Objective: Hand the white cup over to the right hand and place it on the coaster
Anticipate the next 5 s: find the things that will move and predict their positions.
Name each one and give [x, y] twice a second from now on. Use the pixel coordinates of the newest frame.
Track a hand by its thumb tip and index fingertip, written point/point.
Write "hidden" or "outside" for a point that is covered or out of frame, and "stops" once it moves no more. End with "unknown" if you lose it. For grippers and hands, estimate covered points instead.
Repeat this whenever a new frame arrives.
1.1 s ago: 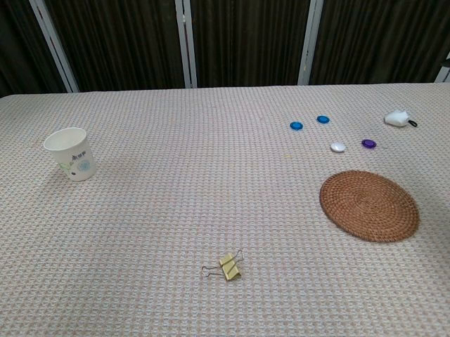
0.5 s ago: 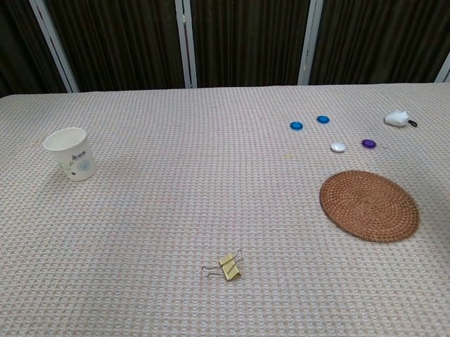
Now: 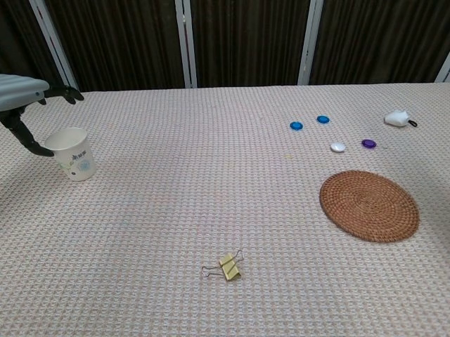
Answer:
white paper cup: [72, 154] [75, 154] [136, 140] [205, 165] [215, 175] [217, 175] [217, 175] [217, 175] [215, 174] [246, 168] [327, 153]
left robot hand: [53, 154]/[83, 99] [63, 157]/[76, 126] [125, 145]/[135, 114] [193, 168]/[209, 129] [199, 171]/[236, 99] outside outside outside outside outside outside
right robot hand: outside outside outside outside outside outside [373, 191]/[314, 110] [277, 187]/[227, 117] [229, 186]/[198, 135] [255, 174]/[238, 140] [335, 159]/[319, 124]

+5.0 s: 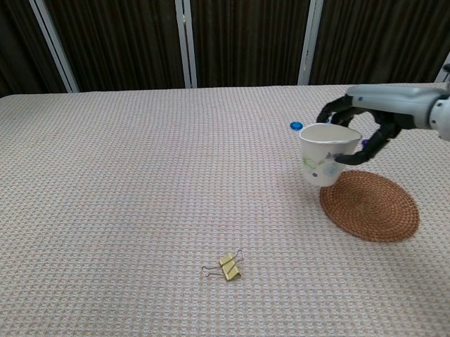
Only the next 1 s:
white paper cup: [327, 153] [369, 171] [373, 177]
right robot hand: [335, 159]/[319, 124] [378, 178]/[359, 142] [399, 186]/[364, 122]

